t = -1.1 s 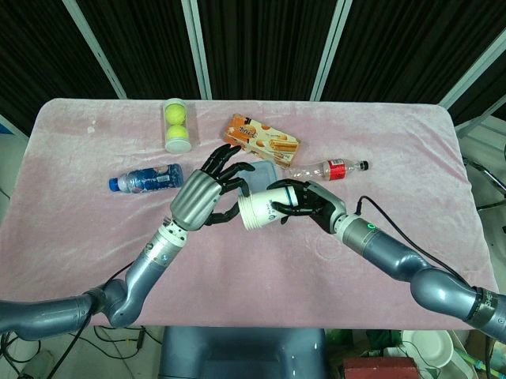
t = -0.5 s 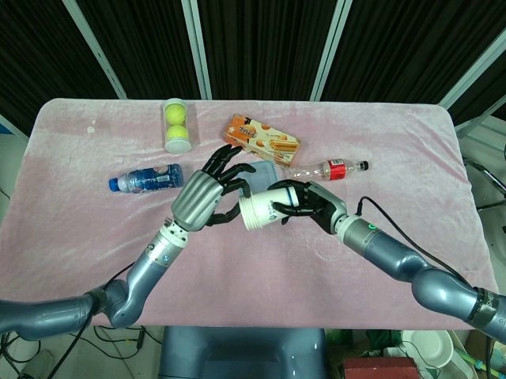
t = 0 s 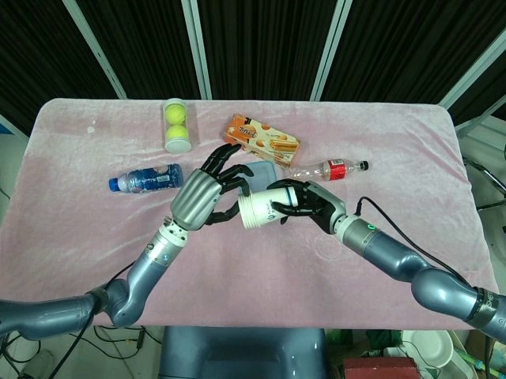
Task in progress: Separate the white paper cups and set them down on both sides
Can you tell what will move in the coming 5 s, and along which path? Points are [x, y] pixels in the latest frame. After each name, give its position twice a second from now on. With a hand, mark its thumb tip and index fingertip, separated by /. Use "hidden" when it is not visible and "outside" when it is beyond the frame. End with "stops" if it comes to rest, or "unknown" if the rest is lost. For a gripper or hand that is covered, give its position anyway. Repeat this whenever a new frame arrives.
single white paper cup: [263, 208] [259, 209] [245, 208] [206, 210] [150, 212] [129, 224] [135, 227] stops
stack of white paper cups: [270, 206] [273, 206] [283, 204] [301, 208] [326, 223] [326, 229] [322, 232] [321, 234] [323, 235] [327, 235] [327, 235]
left robot hand: [239, 204]/[247, 194] [236, 202]/[241, 195] [225, 199]/[228, 193] [196, 200]/[199, 194] [151, 200]/[154, 195] [132, 212]/[134, 208] [138, 216]/[141, 212] [139, 221]/[143, 211] [137, 223]/[144, 199] [129, 219]/[138, 183] [72, 255]/[75, 212]
right robot hand: [273, 205]/[266, 188] [275, 205]/[269, 189] [285, 203]/[279, 187] [302, 210]/[297, 192] [323, 231]/[319, 208] [323, 240]/[315, 217] [319, 243]/[311, 221] [319, 246]/[311, 224] [325, 247]/[316, 218] [340, 248]/[328, 200] [423, 255]/[421, 199]

